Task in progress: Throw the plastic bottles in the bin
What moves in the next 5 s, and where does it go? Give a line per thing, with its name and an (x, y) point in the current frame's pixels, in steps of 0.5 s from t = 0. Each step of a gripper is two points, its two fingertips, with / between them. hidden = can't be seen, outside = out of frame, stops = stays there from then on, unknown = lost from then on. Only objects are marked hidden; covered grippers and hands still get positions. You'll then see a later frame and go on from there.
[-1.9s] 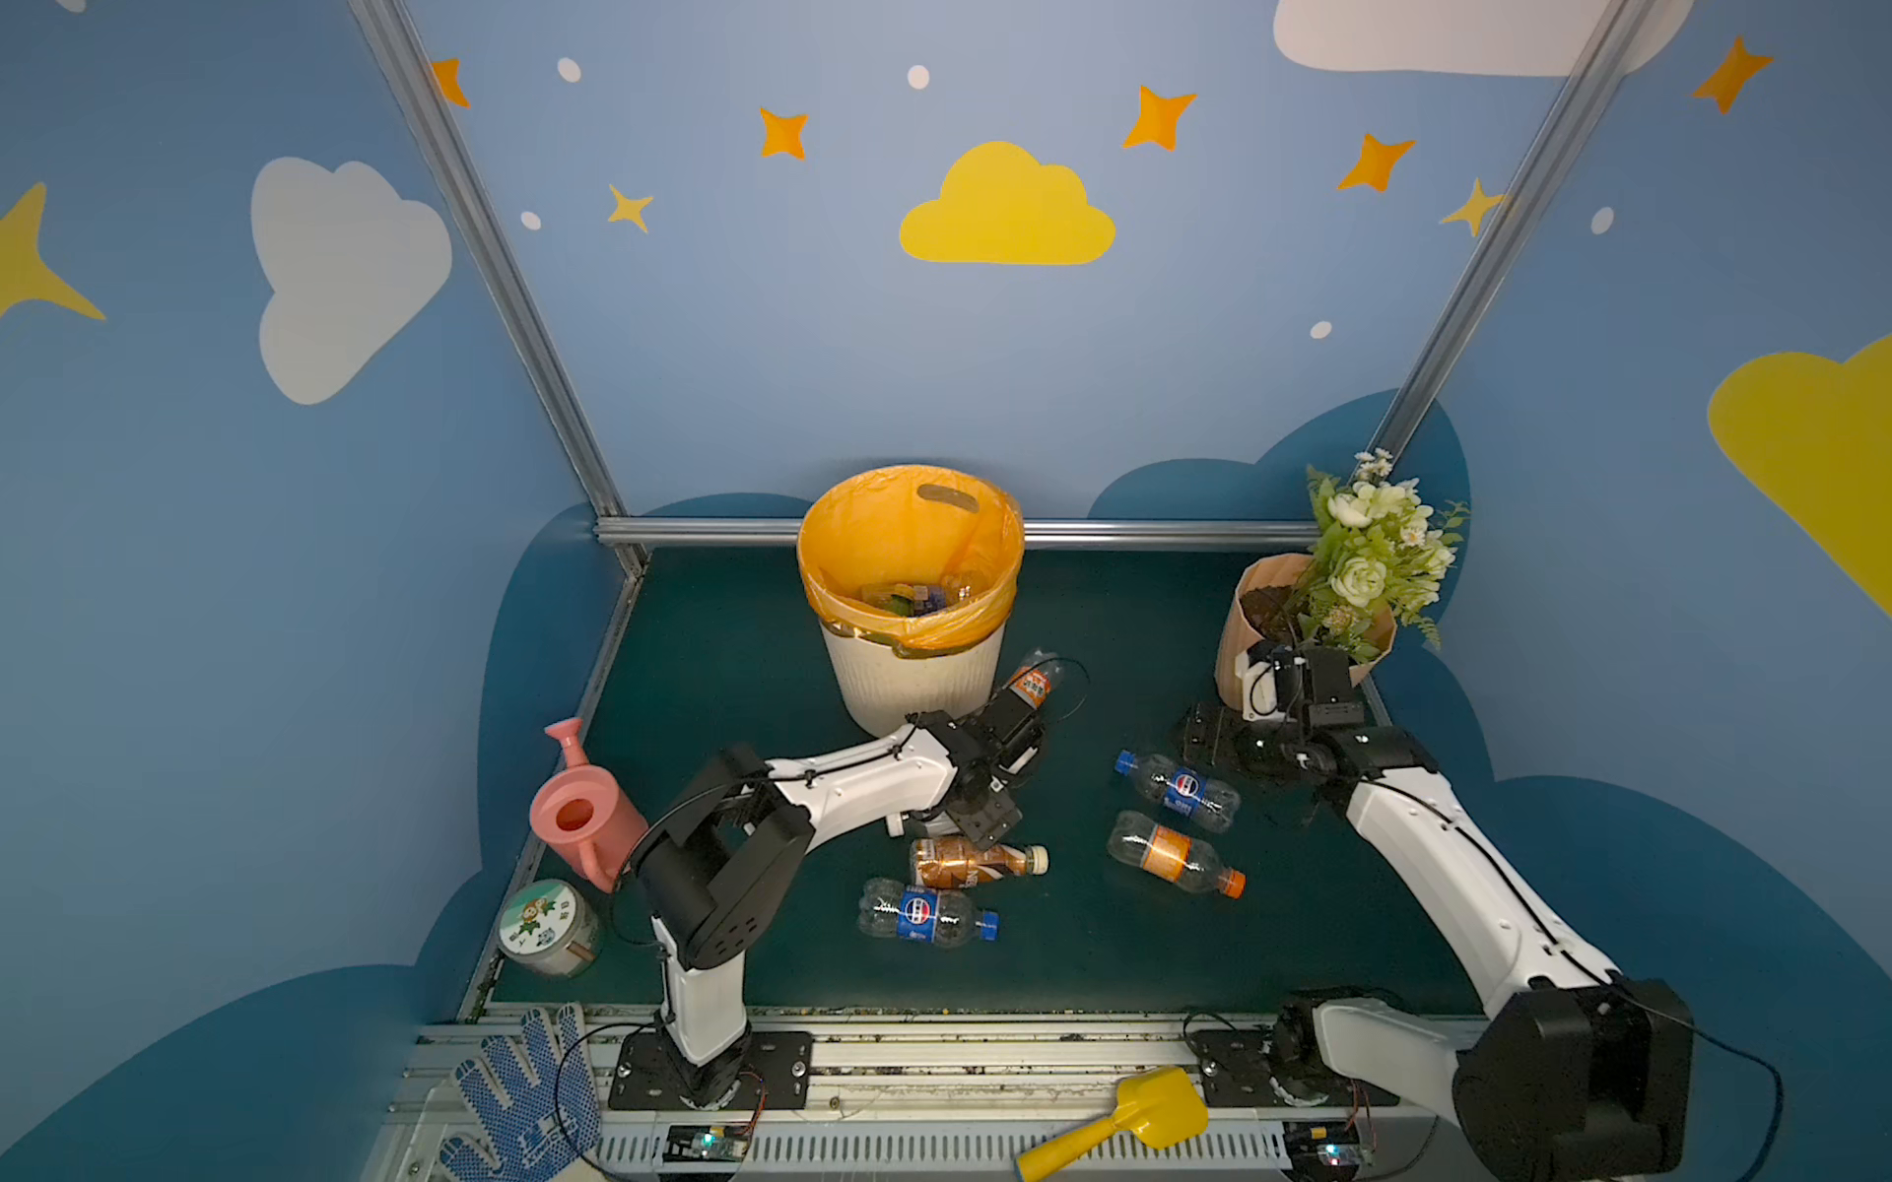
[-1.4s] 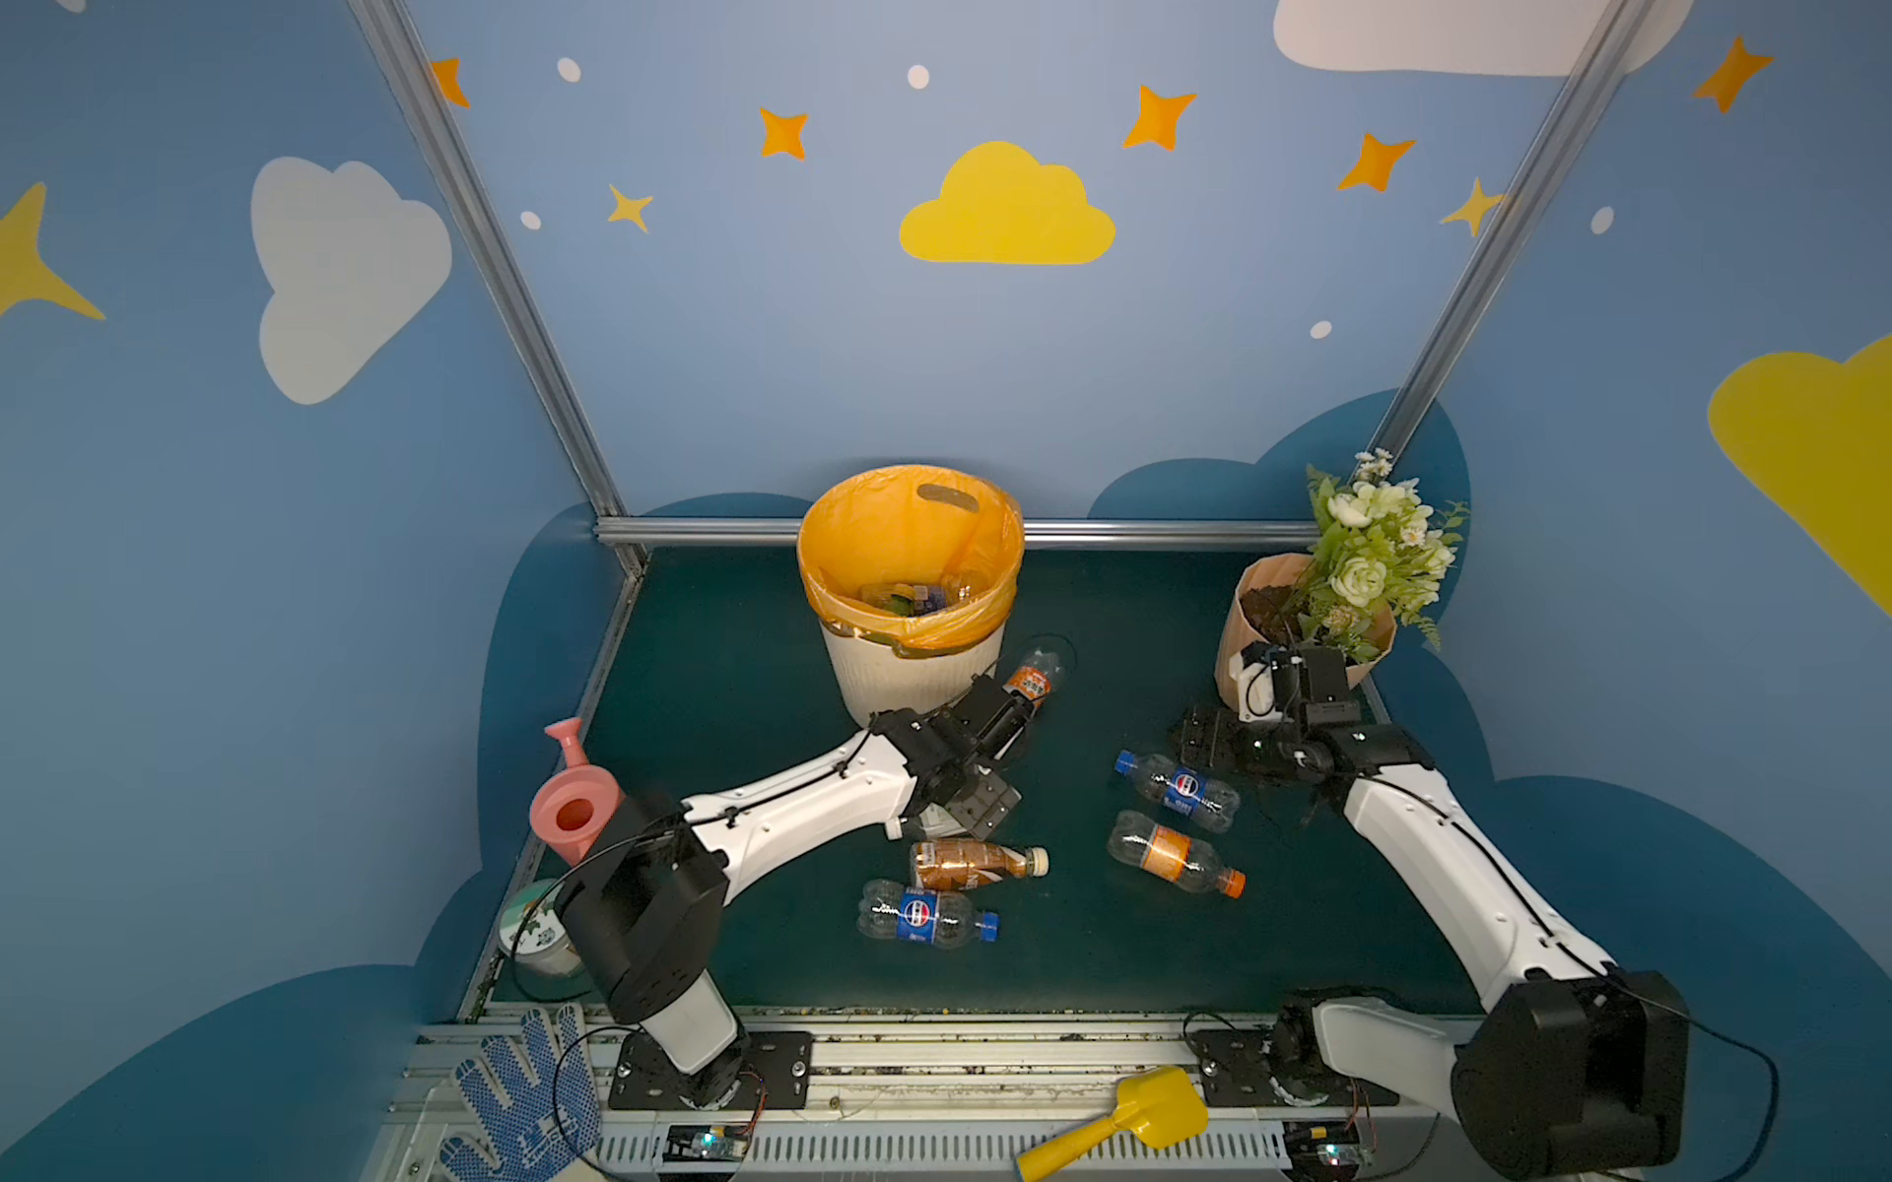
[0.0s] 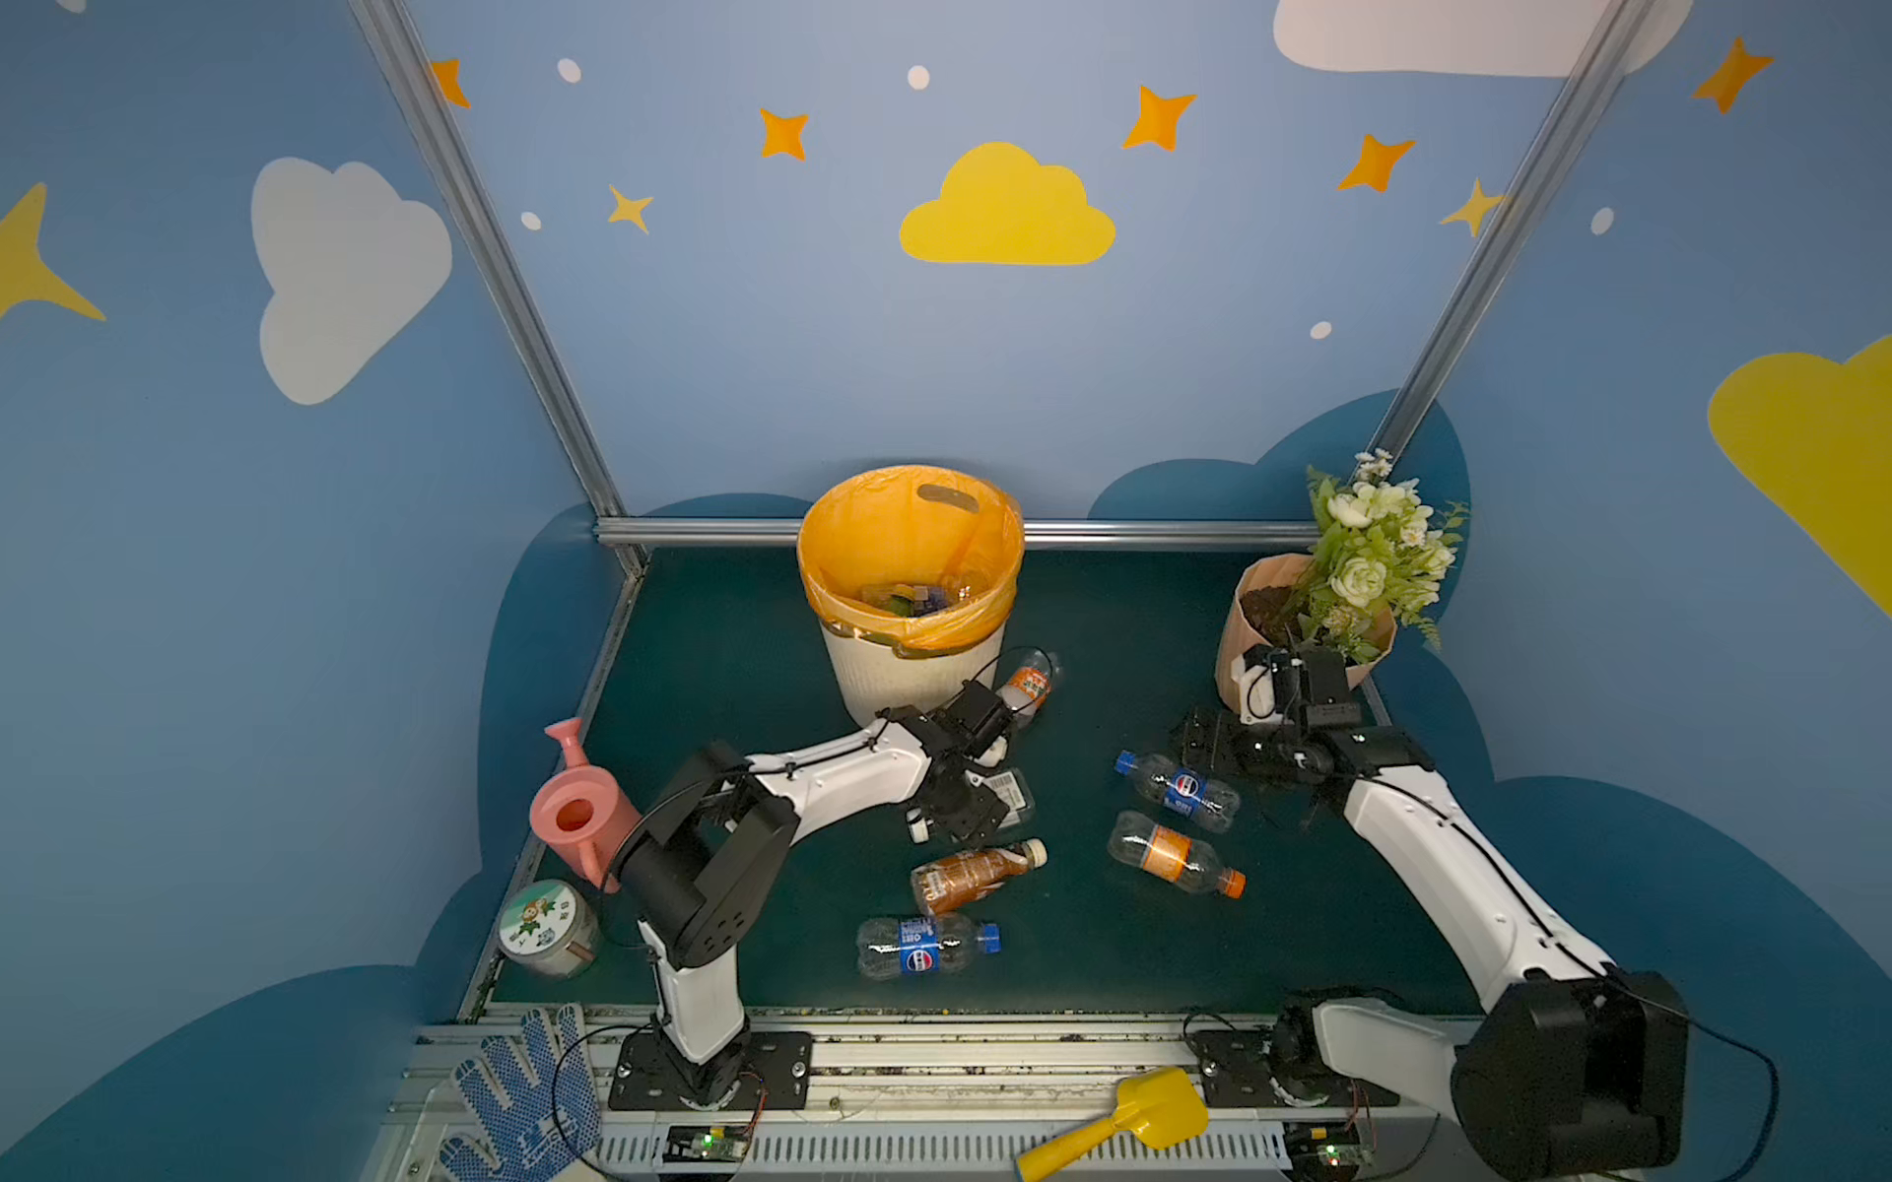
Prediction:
square clear bottle with white label: (976, 807) (1002, 801) (1037, 748) (986, 598) (954, 543) (947, 581) (943, 600) stops
left gripper: (984, 842)/(964, 786) (1008, 827)/(982, 783) (1042, 777)/(1013, 730) (1012, 641)/(949, 610) (984, 569)/(926, 550) (948, 538)/(906, 548) (850, 562)/(818, 590) (763, 663)/(733, 650) (738, 721)/(705, 680) stops
right gripper: (1179, 754)/(1191, 709) (1186, 754)/(1197, 709) (1191, 756)/(1203, 712) (1191, 756)/(1203, 712) (1195, 756)/(1207, 712) (1197, 756)/(1209, 712) (1151, 774)/(1149, 733) (1039, 848)/(1032, 799) (986, 900)/(980, 847) stops

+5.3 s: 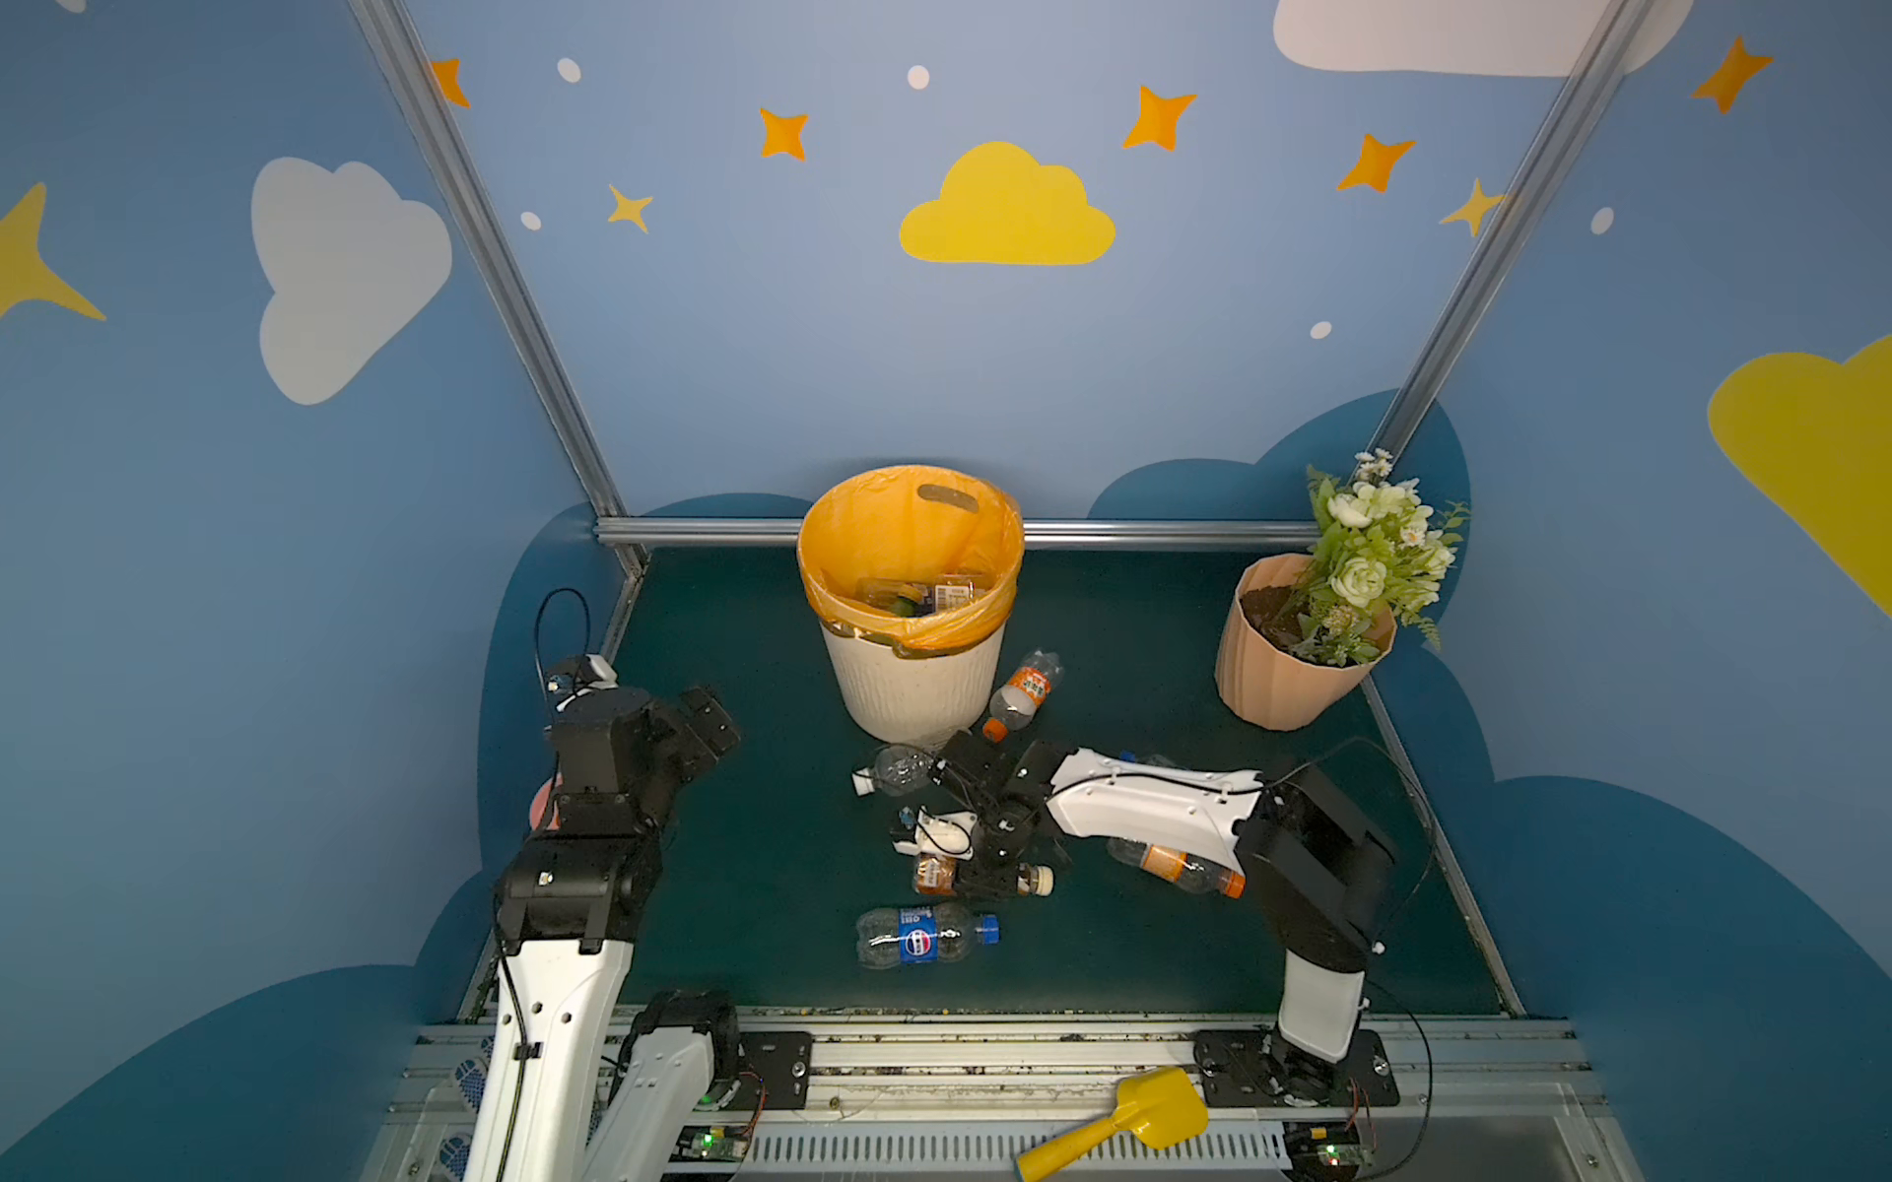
brown-label bottle with cream cap: (979, 878) (1014, 765) (1113, 593) (958, 458) (930, 592) (911, 597) (911, 597) (911, 597) (911, 597) (911, 597) hidden
blue-label bottle with blue cap: (925, 934) (922, 916) (922, 926) (925, 931) (922, 922) (922, 922) (922, 923) (922, 926) (926, 909) (942, 803) (884, 638)
left gripper: (739, 730)/(706, 689) (736, 736)/(704, 694) (741, 744)/(709, 702) (754, 748)/(724, 703) (786, 778)/(763, 730) (919, 870)/(902, 824) (931, 943)/(927, 876) (932, 976)/(924, 907) (940, 947)/(927, 887) (954, 848)/(923, 803) (937, 635)/(863, 638)
right gripper: (979, 901)/(979, 851) (1011, 792)/(1032, 751) (1082, 622)/(1144, 615) (931, 479)/(979, 464) (1045, 547)/(1035, 511) (1166, 634)/(1154, 592) (1211, 644)/(1193, 599) (1222, 655)/(1204, 609) (1239, 664)/(1221, 613) stops

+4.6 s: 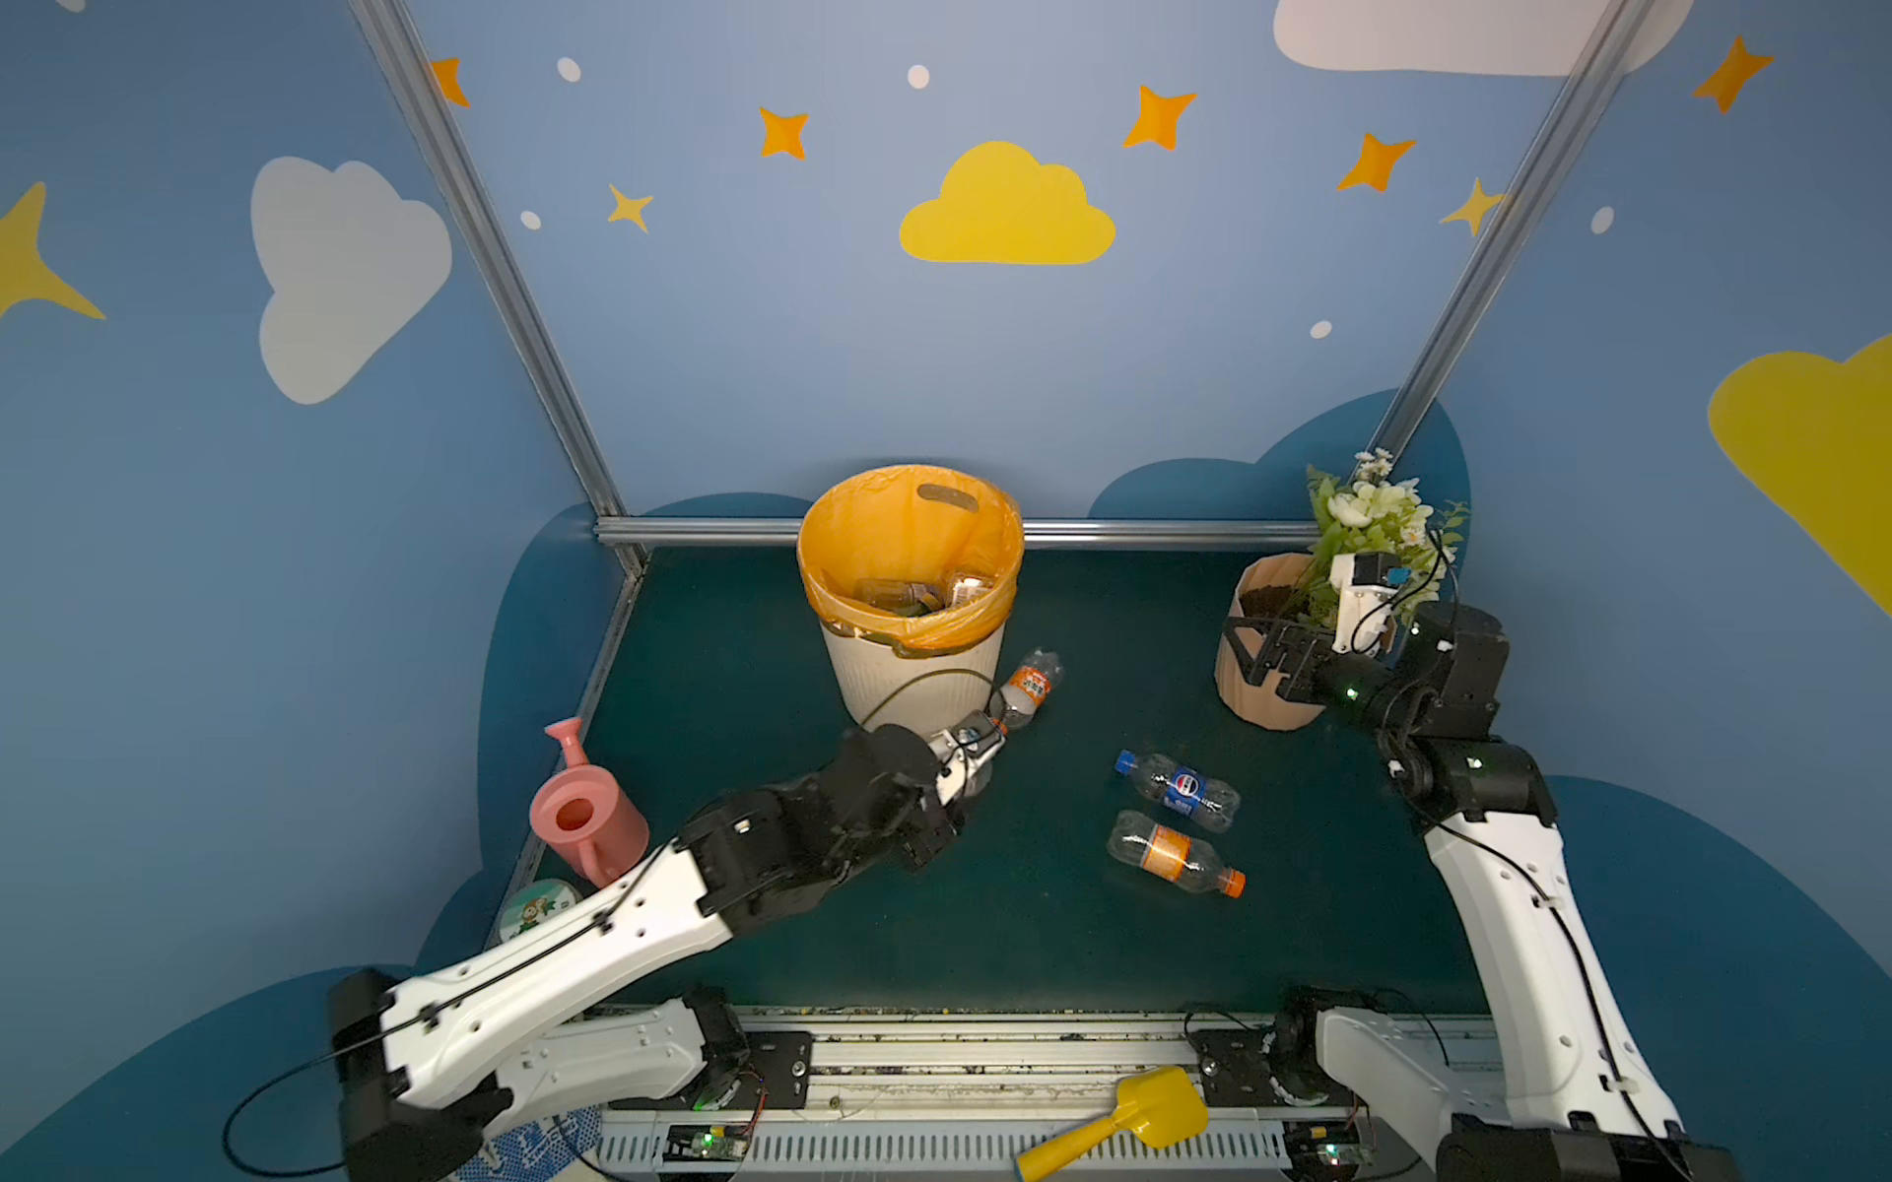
blue-label bottle with blue cap: (946, 774) (881, 625) (871, 577) (890, 577) stops
blue-label bottle with blue cap: (1179, 789) (1179, 789) (1179, 789) (1179, 789) (1179, 789) (1179, 789) (1180, 789) (1181, 781) (1180, 719) (1135, 549) (967, 487)
left gripper: (958, 821)/(922, 780) (936, 610)/(867, 615) (932, 515)/(882, 529) (918, 564)/(876, 592) (888, 685)/(854, 700) (866, 774)/(856, 723) (844, 784)/(832, 728) (829, 785)/(817, 729) (823, 784)/(810, 728) stops
right gripper: (1245, 674)/(1224, 624) (1247, 678)/(1227, 625) (1258, 685)/(1240, 629) (1249, 705)/(1232, 655) (1223, 738)/(1212, 696) (1182, 777)/(1189, 735) (1172, 801)/(1193, 767) (1166, 792)/(1197, 764) (1167, 734)/(1191, 708) (1124, 583)/(1118, 549) (992, 505)/(980, 471)

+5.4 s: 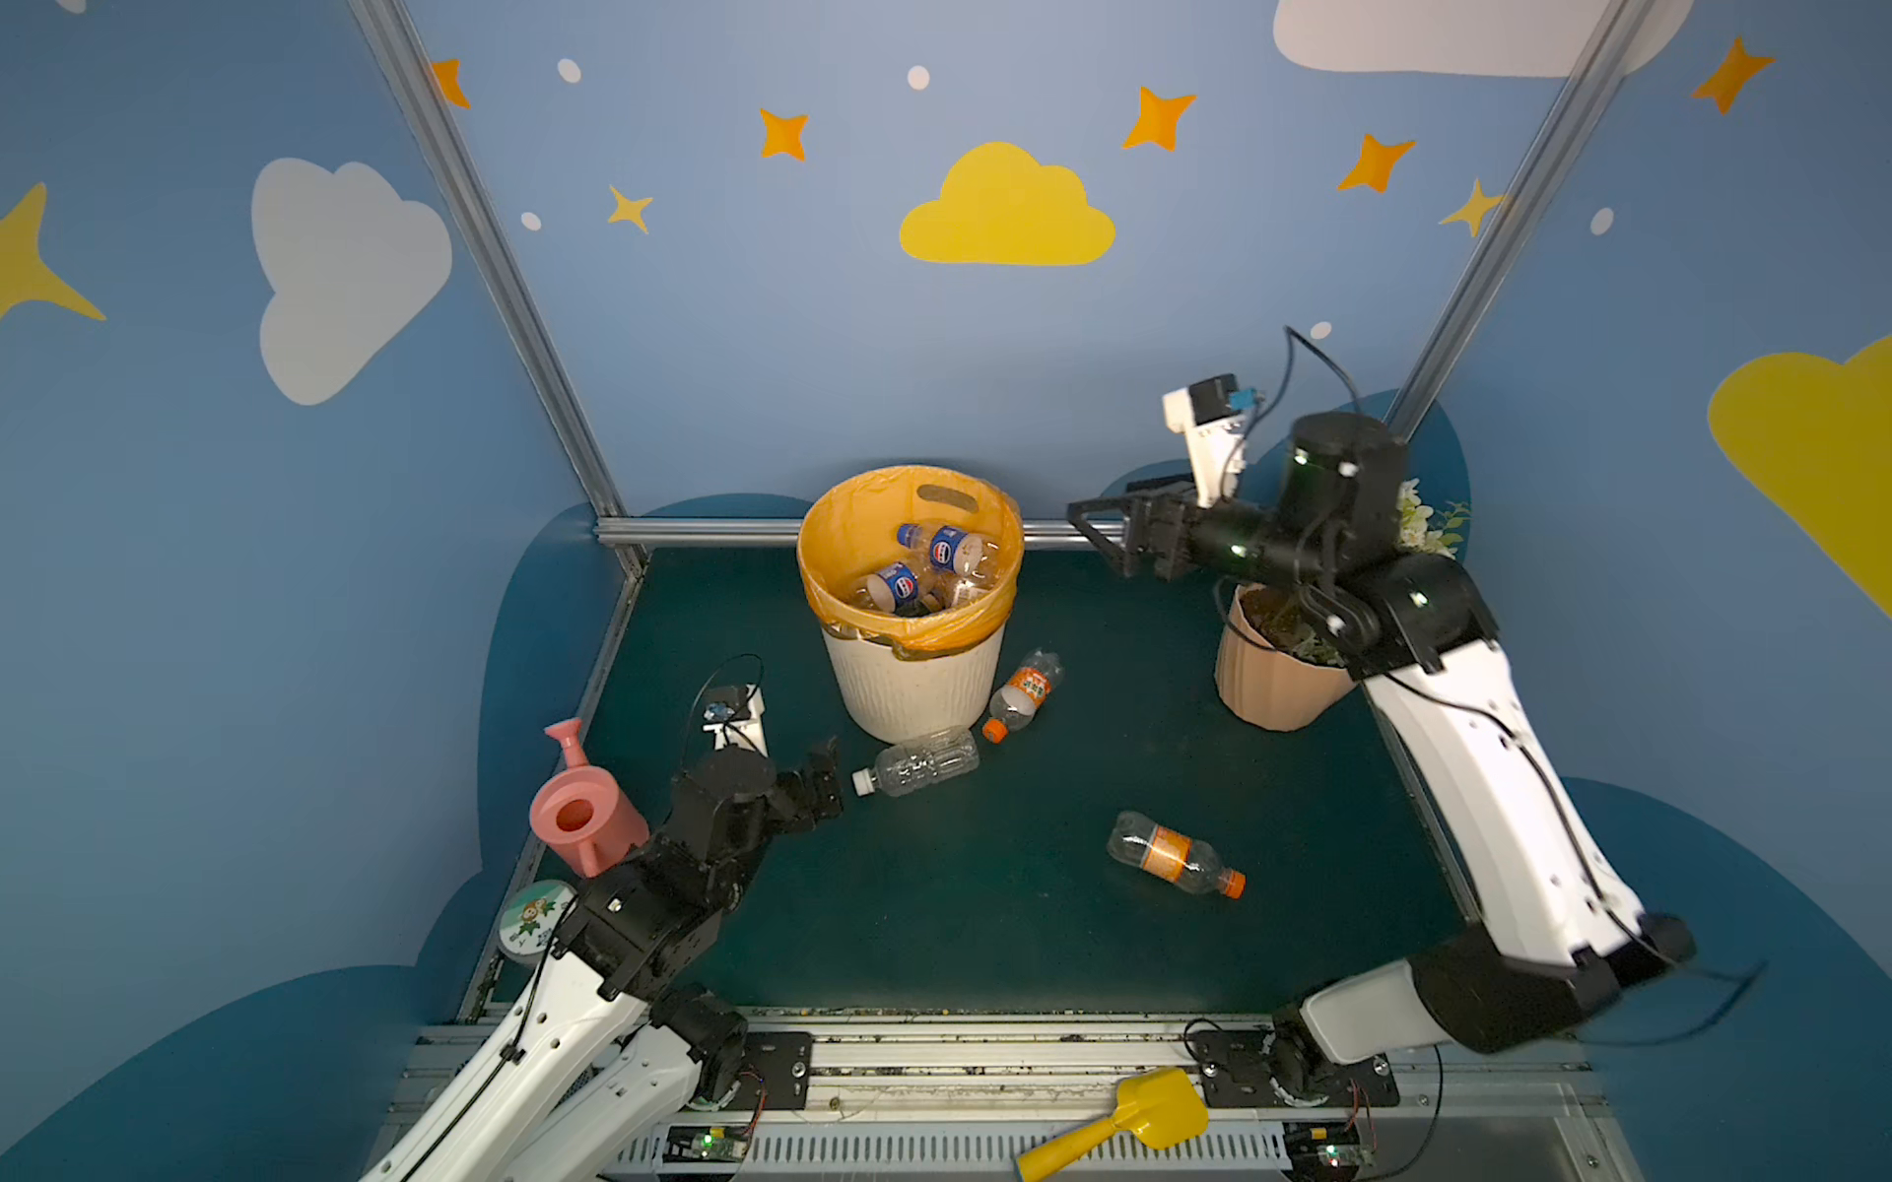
clear bottle with orange band and cap: (1174, 857) (1174, 857) (1174, 857) (1175, 857) (1177, 857) (1180, 856) (1182, 854) (1162, 845) (1164, 762) (1043, 650) (964, 583)
left gripper: (843, 798)/(831, 742) (1020, 863)/(1020, 807) (1153, 910)/(1153, 842) (1163, 929)/(1161, 846) (1180, 911)/(1171, 836) (1179, 902)/(1168, 833) (1170, 897)/(1161, 833) (1147, 880)/(1129, 827) (1147, 815)/(1123, 765) (1061, 709)/(1014, 653) (1008, 609)/(958, 583)
right gripper: (1094, 553)/(1067, 508) (1245, 680)/(1227, 629) (1333, 736)/(1316, 686) (1333, 745)/(1324, 694) (1333, 745)/(1324, 694) (1333, 745)/(1324, 694) (1333, 745)/(1324, 694) (1333, 745)/(1324, 697) (1327, 751)/(1315, 703) (1245, 736)/(1221, 691) (1224, 730)/(1206, 686)

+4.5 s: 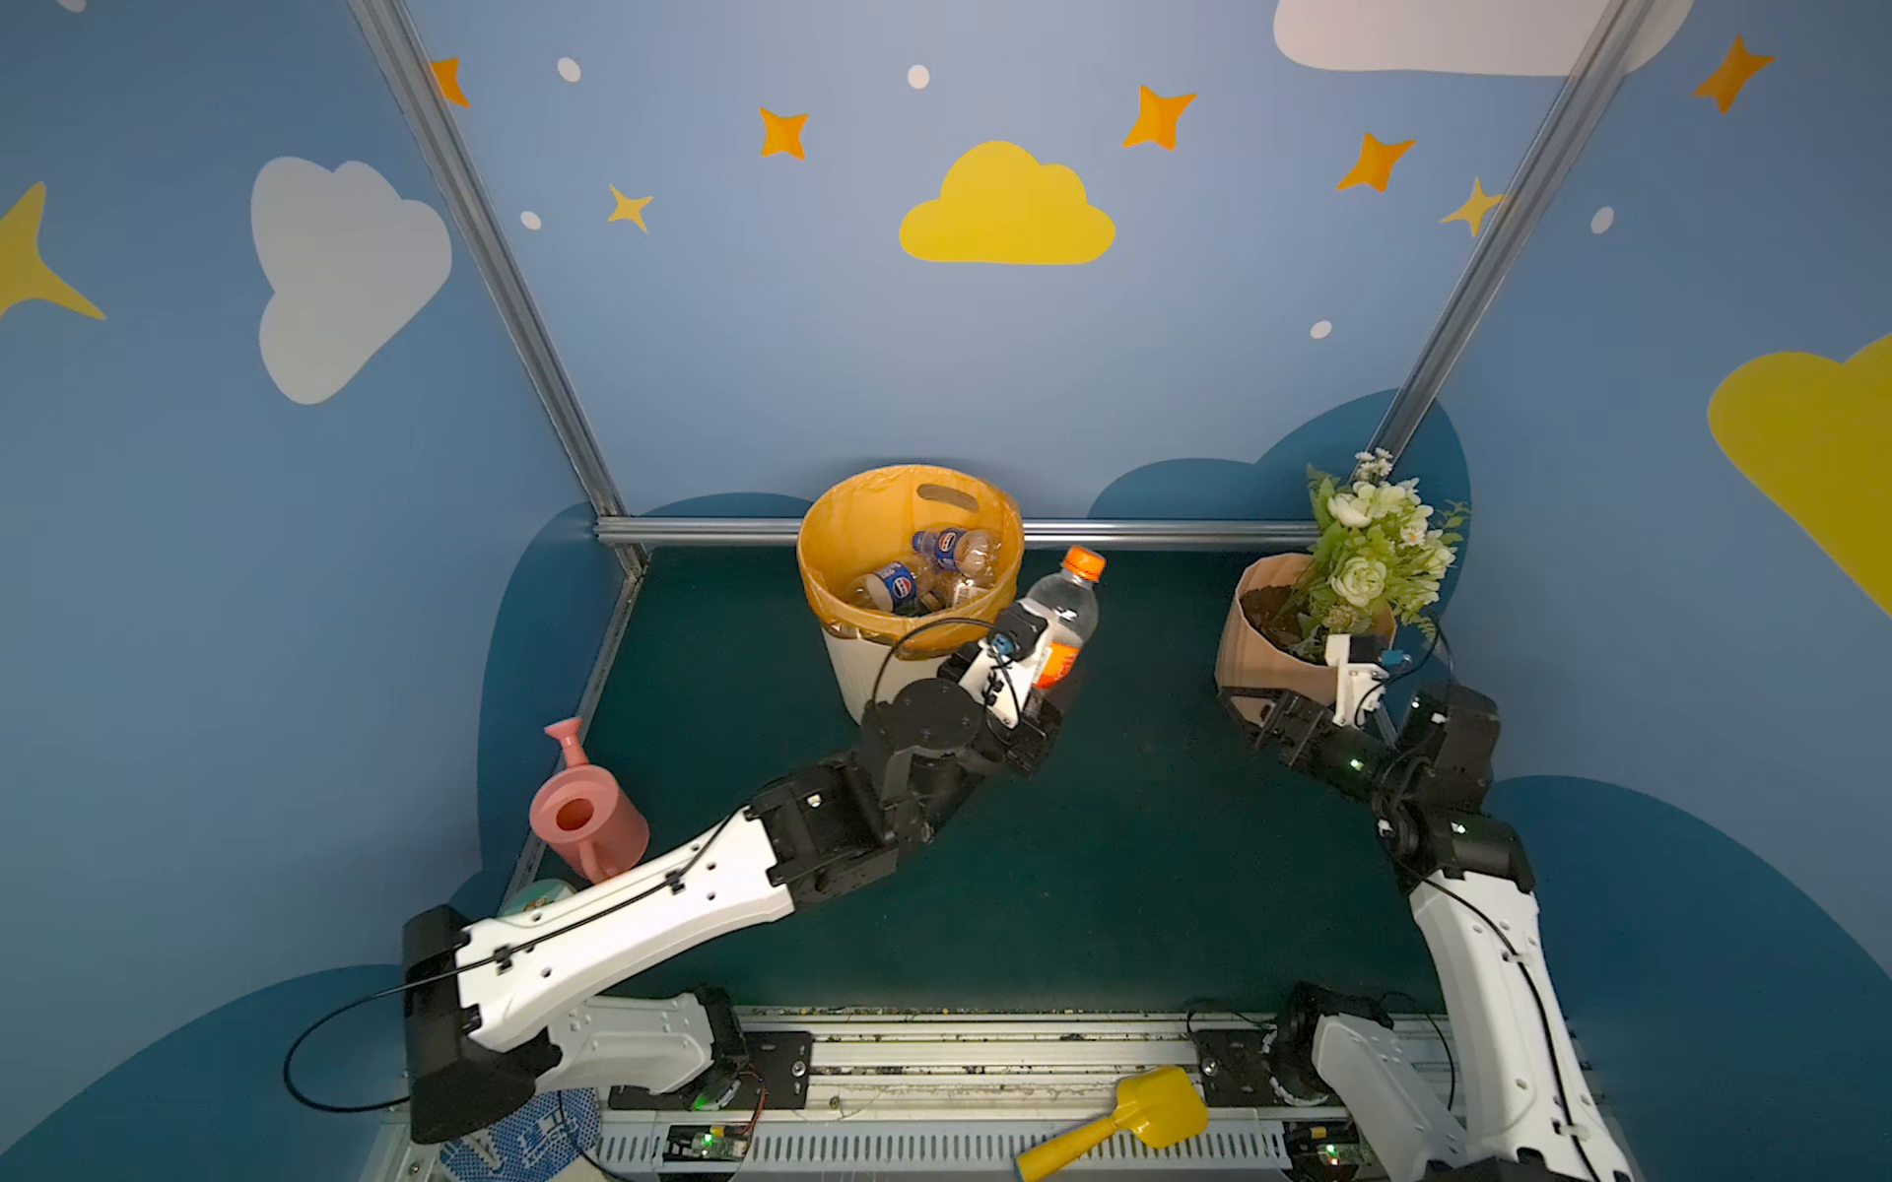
clear bottle with orange band and cap: (1044, 650) (964, 584) (893, 535) stops
clear ribbed bottle with white cap: hidden hidden (919, 762) (919, 762) (919, 762) (920, 763) (938, 769) (988, 787) (1000, 800) stops
left gripper: (1061, 709)/(1014, 653) (1008, 609)/(959, 583) (961, 538)/(916, 556) (878, 641)/(843, 683) (869, 756)/(819, 736) (916, 804)/(893, 751) (958, 815)/(937, 752) (1001, 842)/(979, 772) (1025, 836)/(987, 780) (1035, 833)/(987, 792) (1023, 839)/(982, 804)
right gripper: (1245, 736)/(1221, 691) (1224, 730)/(1206, 686) (1209, 727)/(1194, 683) (1200, 727)/(1194, 683) (1174, 727)/(1156, 686) (1171, 724)/(1156, 683) (1179, 724)/(1165, 683) (1180, 727)/(1162, 689) (1186, 733)/(1170, 691) (1200, 736)/(1188, 691) (1203, 739)/(1191, 697)

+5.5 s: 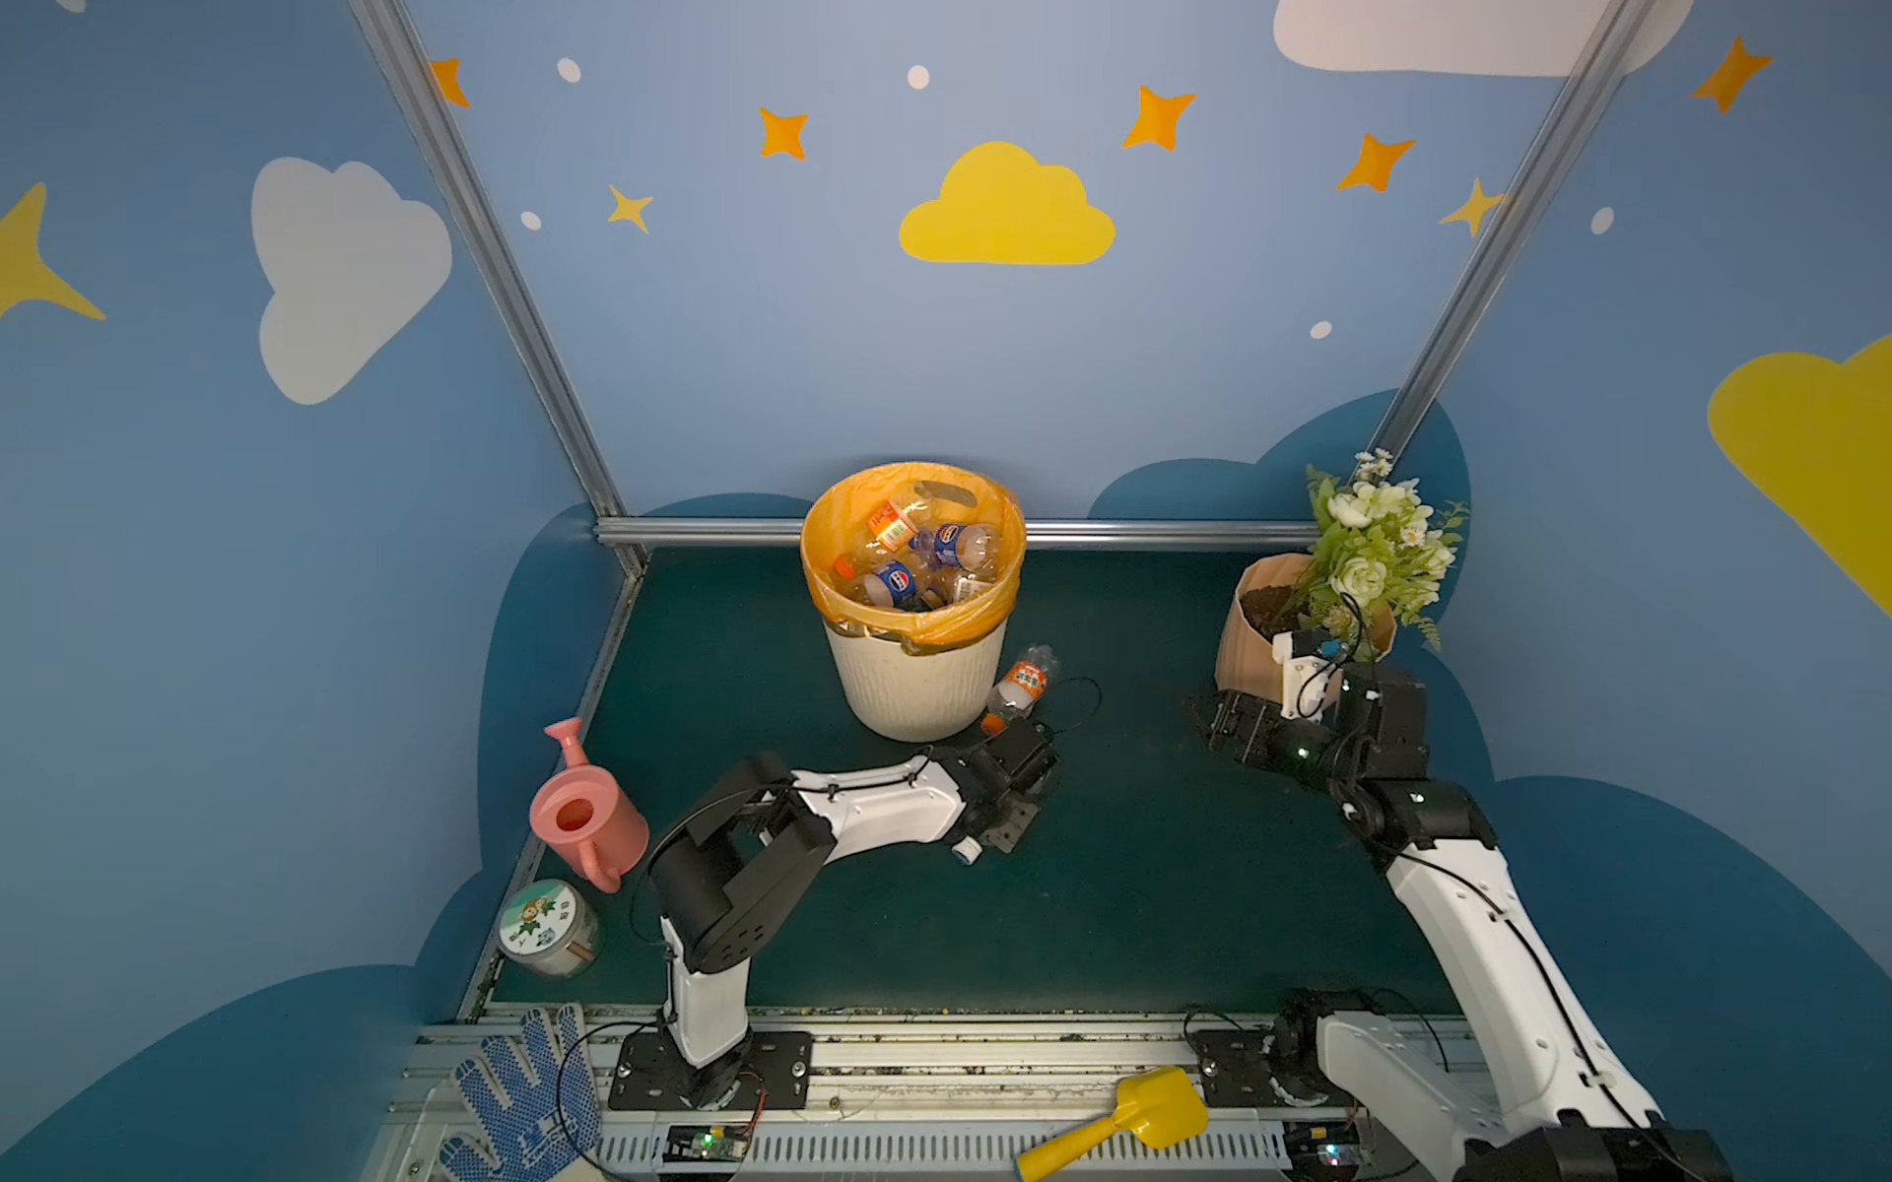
clear ribbed bottle with white cap: (1005, 804) (1014, 777) (960, 649) (905, 543) (925, 545) (896, 576) stops
left gripper: (1020, 839)/(982, 804) (1026, 810)/(984, 777) (985, 683)/(928, 676) (944, 554)/(876, 565) (929, 538)/(881, 550) (834, 567)/(798, 609) (774, 689)/(745, 705) (772, 792)/(739, 739) stops
right gripper: (1206, 739)/(1194, 697) (1209, 742)/(1197, 700) (1205, 739)/(1193, 698) (1203, 736)/(1191, 694) (1197, 732)/(1186, 691) (1182, 724)/(1174, 683) (1122, 694)/(1116, 659) (1067, 680)/(1067, 644) (1053, 683)/(1049, 632) (1049, 677)/(1029, 632) (1064, 686)/(1032, 668)

